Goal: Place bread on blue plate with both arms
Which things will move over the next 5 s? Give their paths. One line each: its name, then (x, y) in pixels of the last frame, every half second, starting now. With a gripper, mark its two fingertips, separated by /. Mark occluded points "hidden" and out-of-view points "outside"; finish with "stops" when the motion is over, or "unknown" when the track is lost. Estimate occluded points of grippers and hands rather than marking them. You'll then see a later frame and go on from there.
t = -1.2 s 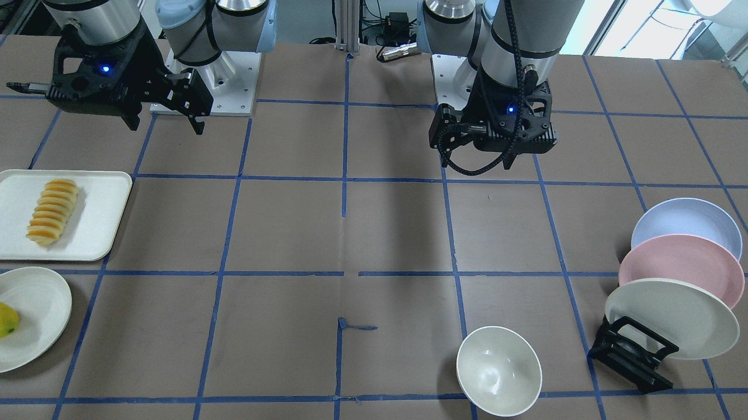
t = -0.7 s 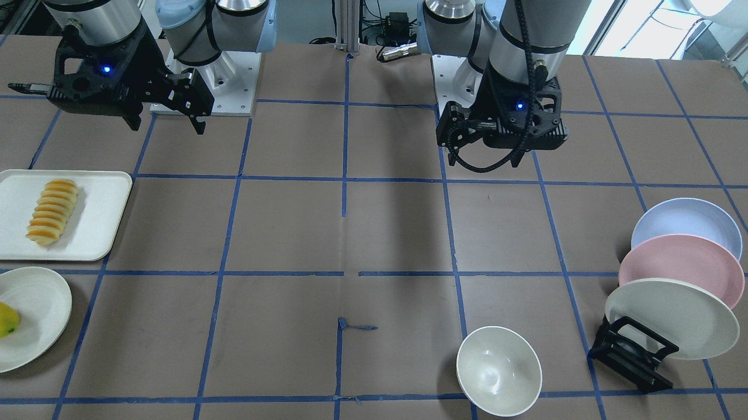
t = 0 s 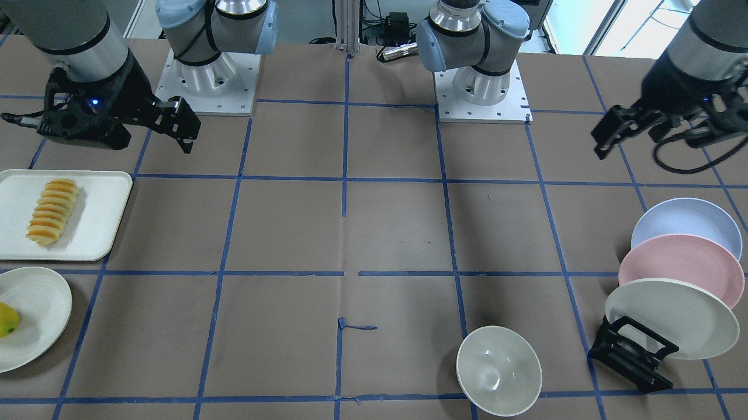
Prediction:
ridged golden bread loaf: (54, 211) (54, 211) (54, 211) (54, 211) (54, 211) (54, 211) (53, 211) (50, 208) (41, 204) (37, 200) (109, 202)
blue plate: (686, 233) (686, 233) (686, 233) (688, 231) (696, 223) (704, 215) (675, 174) (622, 150) (551, 188) (479, 226) (421, 241)
robot's left gripper: (648, 142)/(598, 156) (729, 144)/(696, 167) outside/(735, 211) (736, 204)/(720, 222) (723, 212)/(722, 214) (738, 200)/(738, 200) (739, 145)/(739, 145) (657, 115)/(657, 115) (586, 167)/(586, 167) (519, 205)/(519, 205) (443, 232)/(443, 232)
robot's right gripper: (187, 148)/(130, 141) (109, 167)/(57, 156) (65, 188)/(14, 181) (51, 203)/(1, 196) (56, 210)/(10, 205) (70, 210)/(27, 205) (77, 210)/(38, 206) (60, 206)/(50, 205) (48, 195)/(39, 194) (50, 199)/(43, 199) (113, 194)/(106, 193)

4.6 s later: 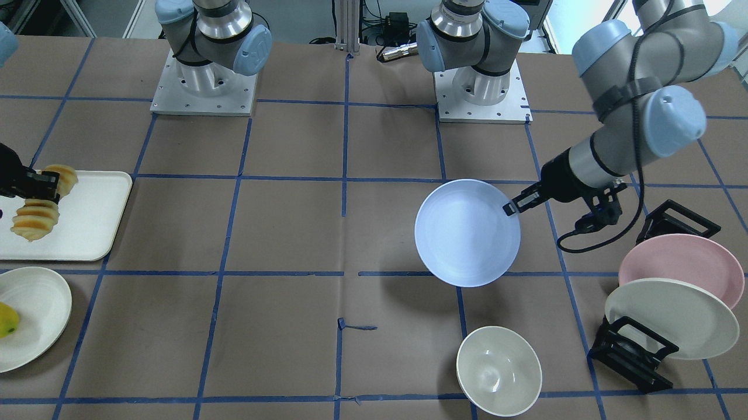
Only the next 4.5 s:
ridged golden bread loaf: (44, 202) (122, 202) (200, 203) (253, 217) (299, 235) (335, 249) (343, 252) (347, 251) stops
blue plate: (467, 232) (411, 243) (355, 254) (341, 258) stops
robot's left gripper: (506, 211)/(506, 211) (430, 233)/(430, 233) (385, 235)/(385, 235) (382, 239)/(378, 241) (426, 225)/(391, 238) (478, 158)/(428, 165) (517, 159)/(463, 158) (526, 169)/(471, 168) stops
robot's right gripper: (57, 200)/(50, 200) (126, 192)/(119, 192) (215, 192)/(208, 191) (281, 209)/(274, 209) (325, 224)/(319, 224) (344, 235)/(338, 234) (353, 239)/(337, 239) (358, 239)/(317, 239) (304, 213)/(257, 210) (228, 169)/(175, 165)

